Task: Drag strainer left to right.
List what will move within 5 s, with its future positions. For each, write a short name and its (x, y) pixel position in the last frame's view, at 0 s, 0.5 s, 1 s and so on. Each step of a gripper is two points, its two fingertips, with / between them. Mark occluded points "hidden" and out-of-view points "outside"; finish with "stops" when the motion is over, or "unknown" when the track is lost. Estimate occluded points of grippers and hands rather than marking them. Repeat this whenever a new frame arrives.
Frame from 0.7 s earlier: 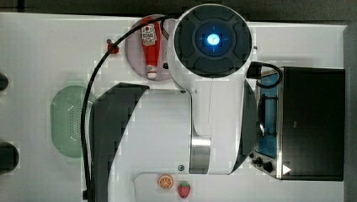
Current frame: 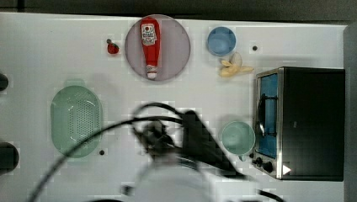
green oval strainer: (77, 121) (77, 121) (77, 121) (79, 121) (82, 121) (84, 122) (86, 122) (105, 121) (124, 121) (143, 121) (161, 118)
gripper: (186, 168)/(158, 131) (80, 147)/(61, 120) (56, 152)/(48, 125) (70, 132)/(68, 107) (99, 137)/(100, 115) (100, 129)/(101, 107) (102, 131)/(103, 109) (120, 131)/(121, 109) (141, 133)/(143, 111) (161, 129)/(162, 107) (178, 127)/(179, 104)

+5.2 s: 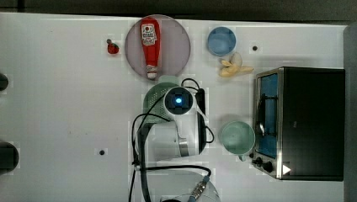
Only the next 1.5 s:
green oval strainer: (168, 118) (181, 119) (188, 119) (195, 119)
gripper: (186, 127)/(186, 104) (195, 130)/(194, 108) (212, 130)/(212, 107) (212, 127)/(202, 102)

